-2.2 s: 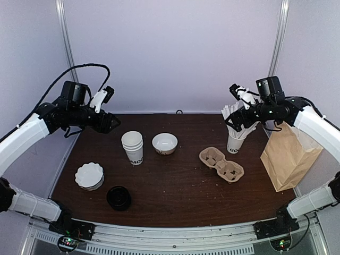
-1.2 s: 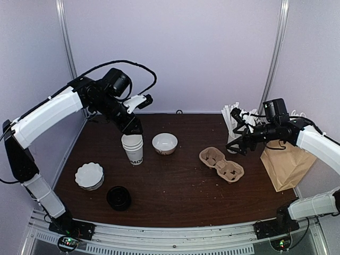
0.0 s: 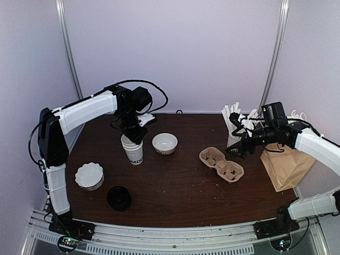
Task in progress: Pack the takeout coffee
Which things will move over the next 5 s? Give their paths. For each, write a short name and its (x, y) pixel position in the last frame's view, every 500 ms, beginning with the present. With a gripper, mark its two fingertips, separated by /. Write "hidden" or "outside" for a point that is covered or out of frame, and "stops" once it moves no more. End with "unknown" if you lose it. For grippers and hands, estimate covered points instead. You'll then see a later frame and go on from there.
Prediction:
white paper cup: (133, 146) (132, 143) (130, 138) (126, 136) (126, 129) (124, 131) (128, 132) (134, 128) (142, 130) (163, 173) (177, 179)
stack of white paper cups: (134, 150) (133, 147) (131, 143) (128, 139) (127, 134) (125, 135) (130, 142) stops
robot's left gripper: (137, 142)/(139, 144) (138, 143)/(139, 144) (135, 137)/(135, 137) (132, 131)/(132, 132) (131, 126)/(131, 126) (130, 128)/(130, 128) (135, 130)/(135, 130) (133, 123)/(133, 123) (147, 129)/(147, 129) (169, 177)/(169, 177) (181, 183)/(181, 183)
robot's right gripper: (226, 150)/(232, 134) (226, 150)/(232, 134) (226, 150)/(232, 134) (226, 150)/(232, 134) (225, 150)/(232, 134) (225, 151)/(232, 135) (222, 152)/(229, 137) (207, 144)/(215, 132) (221, 143)/(227, 128) (230, 163)/(236, 150) (231, 158)/(239, 145)

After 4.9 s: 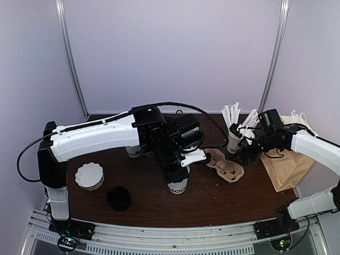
white paper cup: (177, 178) (179, 185) stops
black cup lid: (119, 197) (119, 197) (119, 197) (119, 197) (119, 197) (119, 197) (119, 197) (119, 197) (119, 196) (134, 174) (175, 121)
robot's left gripper: (180, 181)/(180, 181) (184, 187)/(184, 187) (184, 188)/(185, 192) (180, 170)/(184, 181) (125, 176)/(132, 186) (120, 194)/(129, 202) (124, 198)/(130, 204) (124, 202)/(127, 205) (124, 203)/(126, 204) (135, 185)/(135, 186) (178, 133)/(179, 134)
robot's right gripper: (230, 159)/(238, 145) (231, 157)/(239, 144) (231, 158)/(240, 144) (231, 158)/(240, 144) (232, 159)/(240, 145) (232, 159)/(240, 145) (232, 159)/(240, 145) (232, 159)/(240, 145) (232, 159)/(240, 145) (231, 158)/(239, 144) (214, 119)/(219, 112)

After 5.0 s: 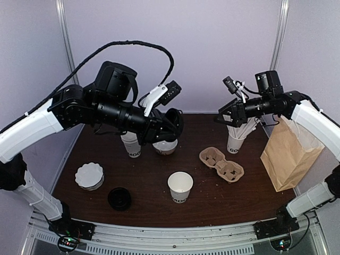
black cup lid: (174, 122) (191, 108) (192, 106) (191, 105) (193, 105) (195, 107) (185, 129) (163, 162) (170, 157) (177, 180) (177, 180)
robot's left gripper: (178, 133)/(179, 134) (194, 114)/(195, 115) (196, 111)/(197, 112) (195, 109)/(196, 110) (197, 109)/(198, 110) (198, 108)/(200, 110) (182, 113)/(186, 118) (174, 123)/(175, 125) (155, 136)/(162, 141) (151, 147)/(159, 153) (145, 158)/(154, 162)
robot's right gripper: (214, 119)/(219, 112) (200, 104)/(200, 109) (200, 100)/(195, 107) (201, 99)/(195, 107) (200, 102)/(194, 109) (200, 102)/(194, 109) (199, 111)/(198, 113) (199, 120)/(202, 118) (206, 133)/(210, 126) (209, 140)/(214, 130) (197, 172)/(195, 157)

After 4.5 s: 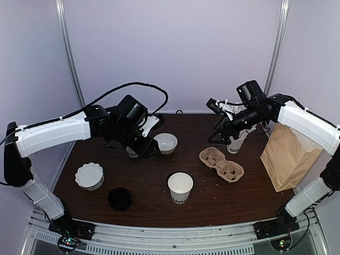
white paper cup: (180, 188) (180, 188) (180, 188) (180, 188) (185, 186) (192, 186) stops
robot's left gripper: (151, 147)/(159, 153) (145, 158)/(154, 162) (139, 153)/(148, 156) (139, 153)/(148, 156) (141, 153)/(149, 156) (143, 158)/(151, 161) (151, 158)/(158, 163) (161, 163)/(166, 171) (167, 169)/(172, 179) (170, 172)/(175, 183) (176, 172)/(181, 184)
robot's right gripper: (209, 140)/(214, 130) (197, 172)/(195, 157) (193, 196)/(186, 185) (187, 192)/(185, 189) (189, 192)/(189, 192) (199, 193)/(199, 193) (210, 180)/(204, 165) (235, 160)/(239, 149) (232, 153)/(236, 142) stops

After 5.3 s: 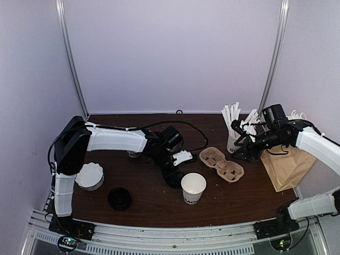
black cup lid: (177, 180) (176, 178) (175, 177) (175, 177) (175, 176) (173, 174) (178, 157) (189, 175) (191, 178) (192, 181) (194, 182)
robot's left gripper: (176, 172)/(181, 185) (175, 169)/(180, 186) (175, 167)/(180, 183) (173, 167)/(179, 182) (173, 170)/(179, 183) (170, 168)/(176, 181) (170, 145)/(176, 159) (186, 166)/(190, 183) (188, 168)/(192, 184) (190, 171)/(193, 187) (192, 172)/(195, 188)

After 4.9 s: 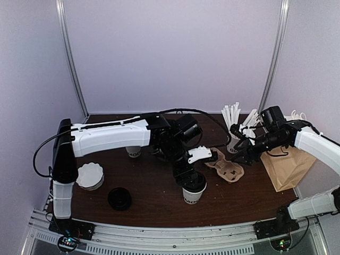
robot's left gripper: (192, 172)/(195, 188) (193, 176)/(196, 192) (194, 175)/(197, 192) (193, 175)/(197, 193) (193, 167)/(199, 187) (180, 166)/(192, 177) (184, 173)/(195, 181) (182, 179)/(193, 185) (181, 179)/(192, 185) (181, 179)/(192, 185) (183, 168)/(196, 176)
robot's right gripper: (232, 160)/(235, 148) (232, 161)/(235, 149) (232, 153)/(237, 143) (228, 154)/(233, 148) (222, 171)/(225, 164) (210, 187)/(212, 179) (204, 190)/(206, 183) (202, 190)/(205, 184) (202, 189)/(205, 185) (203, 191)/(206, 187) (205, 176)/(208, 170)

